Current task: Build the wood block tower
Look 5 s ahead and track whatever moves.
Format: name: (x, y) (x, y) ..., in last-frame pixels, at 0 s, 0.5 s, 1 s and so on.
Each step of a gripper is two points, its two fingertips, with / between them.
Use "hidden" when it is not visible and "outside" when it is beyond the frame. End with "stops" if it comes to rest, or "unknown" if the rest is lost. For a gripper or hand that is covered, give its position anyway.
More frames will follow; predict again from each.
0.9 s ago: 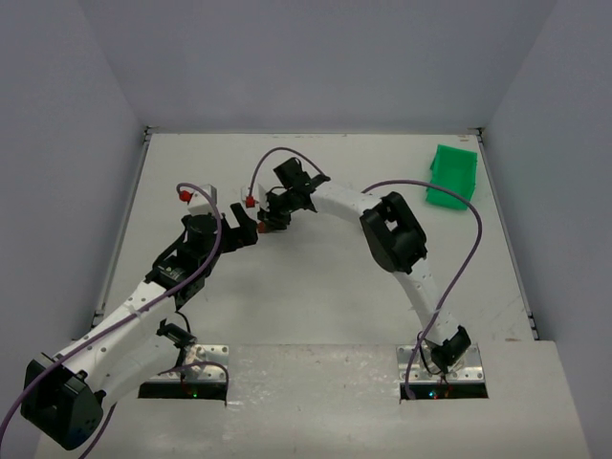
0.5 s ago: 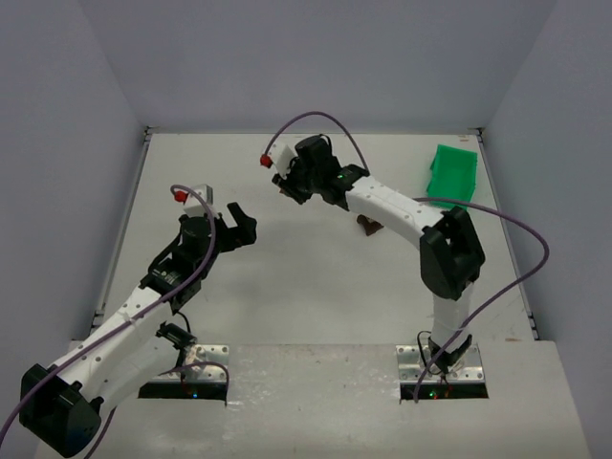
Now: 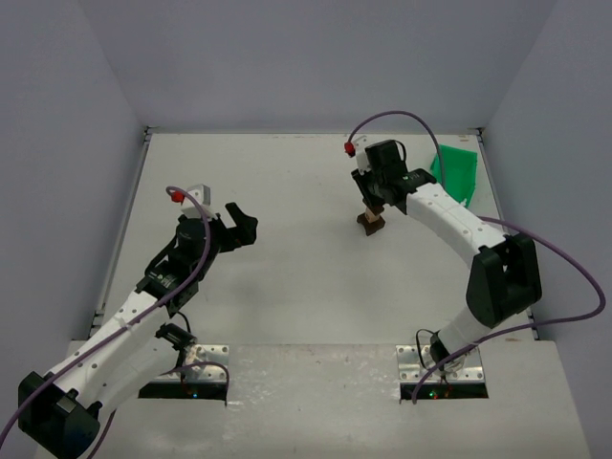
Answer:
robot's right gripper: (368, 197)/(376, 193) (369, 202)/(377, 198) (367, 198)/(375, 195) (366, 199)/(375, 194) (367, 200)/(376, 195) (367, 201)/(377, 196) (365, 204)/(380, 196) (366, 203)/(382, 195) (369, 204)/(385, 195) (371, 204)/(387, 196) (366, 203)/(397, 190)

